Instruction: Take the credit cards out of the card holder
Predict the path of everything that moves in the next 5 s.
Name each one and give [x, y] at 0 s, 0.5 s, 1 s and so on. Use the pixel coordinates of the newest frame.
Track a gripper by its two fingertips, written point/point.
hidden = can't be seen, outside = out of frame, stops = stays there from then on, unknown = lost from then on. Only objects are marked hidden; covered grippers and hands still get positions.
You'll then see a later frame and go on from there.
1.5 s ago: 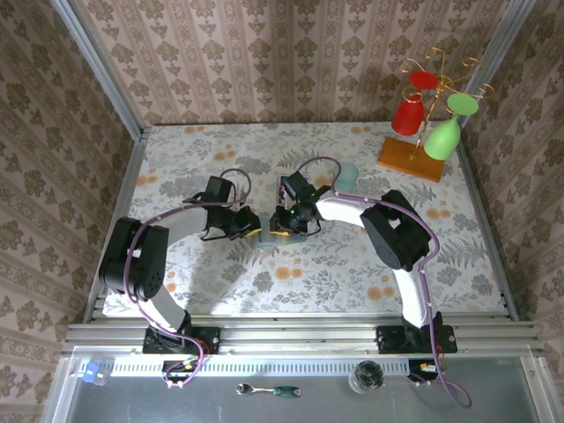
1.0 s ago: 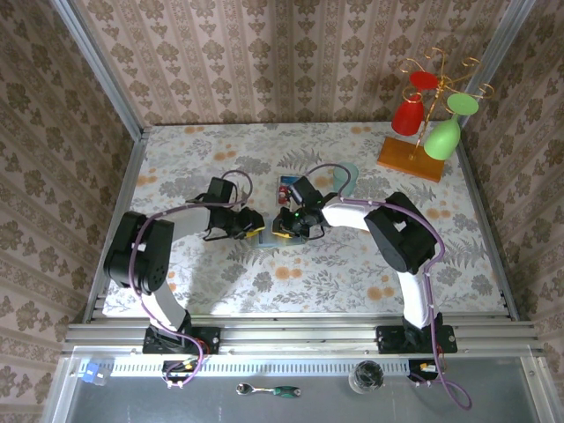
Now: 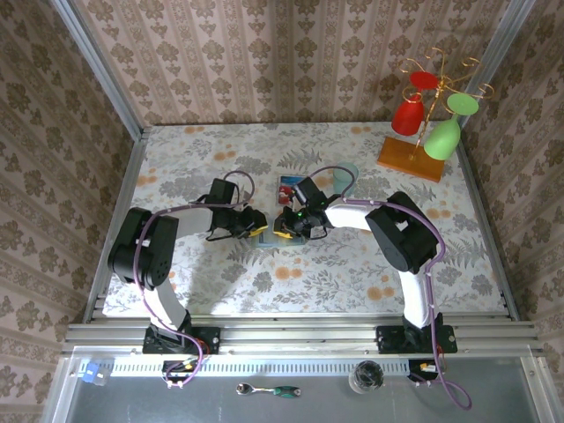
robot's left gripper: [263, 229]/[268, 225] [267, 225]/[271, 223] [274, 222]/[279, 219] [284, 225]/[293, 219] [287, 227]/[297, 221] [277, 220]/[286, 214] [262, 224]/[268, 220] [261, 228]/[262, 227] [259, 227]/[259, 226] [258, 231]/[259, 230] [257, 231]/[257, 231]
robot's right gripper: [275, 231]/[279, 233] [275, 225]/[280, 227] [292, 212]/[297, 215] [303, 211]/[309, 214] [305, 213]/[312, 216] [298, 219]/[305, 222] [284, 222]/[290, 224] [281, 227]/[286, 229] [278, 225]/[284, 228] [276, 225]/[282, 227] [272, 227]/[278, 229]

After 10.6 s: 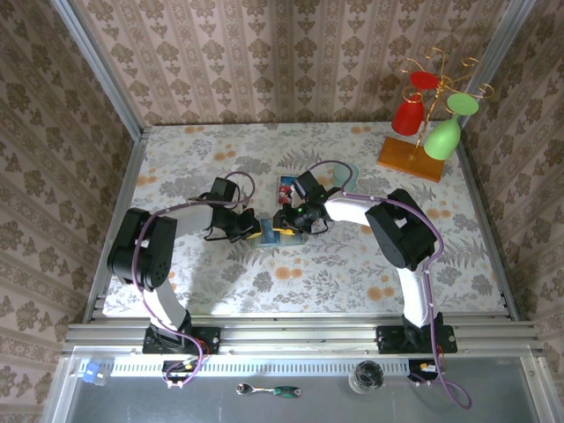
blue credit card: [271, 231] [271, 231] [271, 230] [275, 228] [281, 226] [288, 219] [294, 201] [297, 178] [296, 171] [294, 176] [293, 181]
robot's left gripper: [260, 232]/[260, 232] [260, 232]/[260, 232] [259, 232]/[259, 232] [259, 232]/[259, 232] [259, 232]/[259, 232] [259, 228]/[260, 228] [252, 221]/[253, 221] [250, 217]/[252, 216] [249, 212]/[251, 211] stops
robot's right gripper: [274, 228]/[281, 230] [275, 228]/[279, 230] [275, 229]/[277, 229] [281, 226]/[282, 227] [286, 222]/[286, 222] [292, 214]/[292, 214] [302, 202]/[302, 202] [303, 175]/[303, 175] [299, 165]/[299, 165] [299, 169]/[300, 167] [299, 174]/[300, 171]

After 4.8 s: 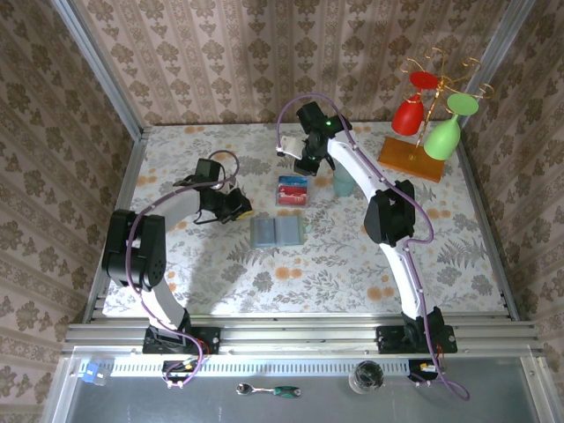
robot's left gripper: [249, 212]/[251, 211] [250, 211]/[252, 210] [251, 213]/[252, 212] [249, 227]/[251, 226] [251, 230]/[252, 230] [252, 233]/[253, 232] [253, 232]/[254, 232] [251, 236]/[252, 235] [250, 236]/[251, 236] stops
robot's right gripper: [299, 170]/[300, 167] [290, 179]/[293, 176] [278, 198]/[283, 197] [278, 211]/[283, 211] [272, 221]/[277, 222] [269, 225]/[276, 228] [265, 226]/[272, 229] [263, 227]/[270, 229] [265, 230]/[271, 232] [268, 231]/[275, 233] [269, 231]/[274, 233]

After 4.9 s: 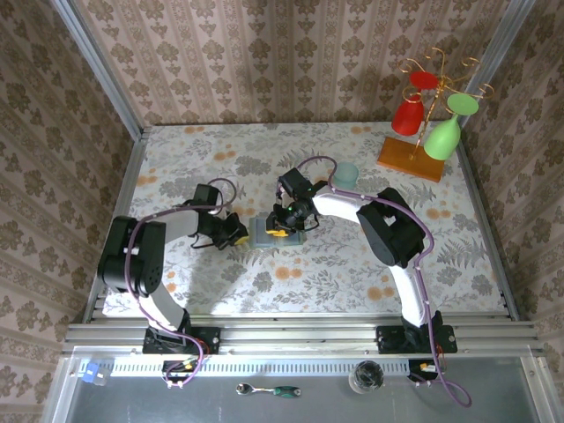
robot's left gripper: [247, 237]/[248, 237] [253, 228]/[254, 227] [255, 229]/[259, 225] [257, 230]/[261, 226] [257, 231]/[263, 226] [259, 230]/[265, 225] [261, 231]/[267, 227] [261, 232]/[267, 228] [262, 227]/[268, 223] [263, 226]/[269, 222] [272, 221]/[277, 218]
robot's right gripper: [269, 231]/[274, 233] [272, 232]/[276, 233] [274, 232]/[276, 233] [274, 232]/[276, 232] [274, 231]/[277, 232] [275, 232]/[277, 232] [275, 232]/[277, 233] [275, 232]/[277, 233] [274, 232]/[277, 233] [276, 223]/[280, 225] [289, 218]/[293, 220]

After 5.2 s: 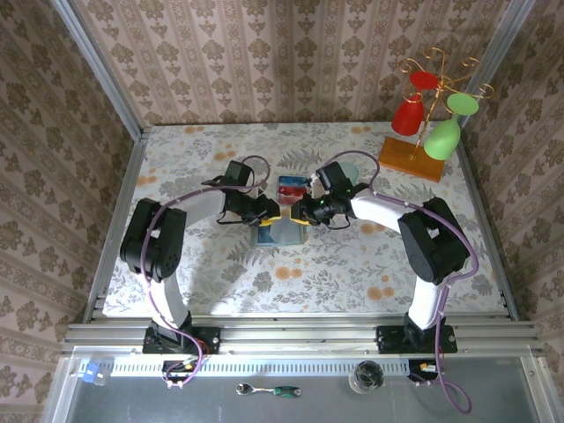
robot's left gripper: [275, 220]/[281, 217] [284, 225]/[294, 220] [285, 228]/[295, 223] [272, 221]/[281, 215] [256, 226]/[263, 221] [259, 226]/[260, 226] [258, 229]/[258, 228] stops
robot's right gripper: [291, 217]/[295, 218] [298, 216]/[302, 218] [299, 218]/[303, 220] [294, 216]/[298, 218] [277, 216]/[281, 218] [274, 219]/[278, 220] [273, 221]/[277, 223] [271, 222]/[276, 224] [269, 226]/[275, 228] [266, 227]/[271, 229] [268, 230]/[274, 232]

